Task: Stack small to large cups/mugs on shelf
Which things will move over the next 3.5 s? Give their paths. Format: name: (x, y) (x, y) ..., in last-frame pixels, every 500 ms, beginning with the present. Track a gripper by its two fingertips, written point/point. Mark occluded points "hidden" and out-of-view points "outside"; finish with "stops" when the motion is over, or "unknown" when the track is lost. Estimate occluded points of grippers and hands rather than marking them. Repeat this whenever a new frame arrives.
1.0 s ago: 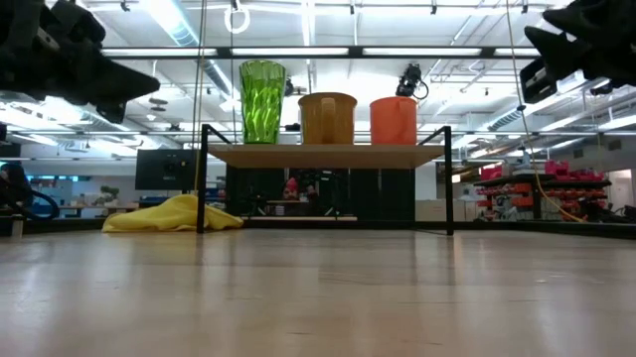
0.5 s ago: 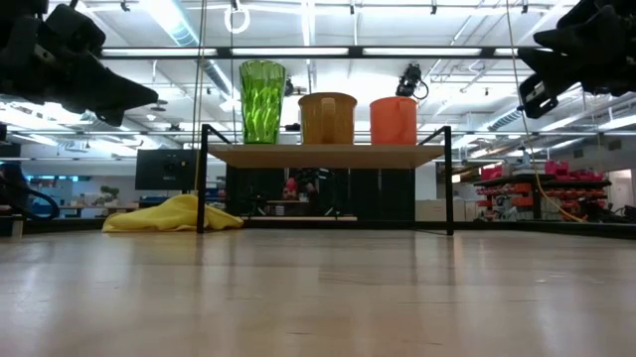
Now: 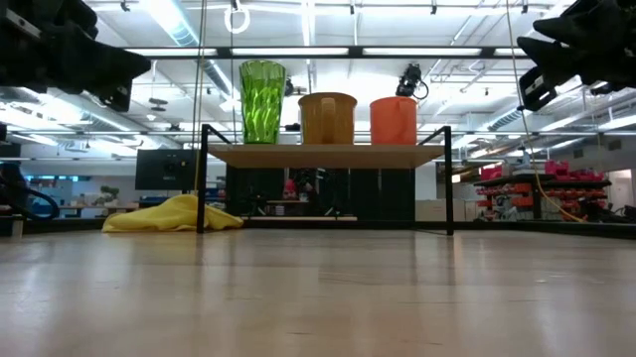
robot's left gripper: (148, 66)/(145, 63) (139, 76)/(135, 74) (139, 82)/(136, 81) stops
robot's right gripper: (530, 30)/(516, 44) (529, 39)/(516, 51) (496, 69)/(491, 77) (496, 76)/(491, 84) (496, 85)/(490, 93) stops

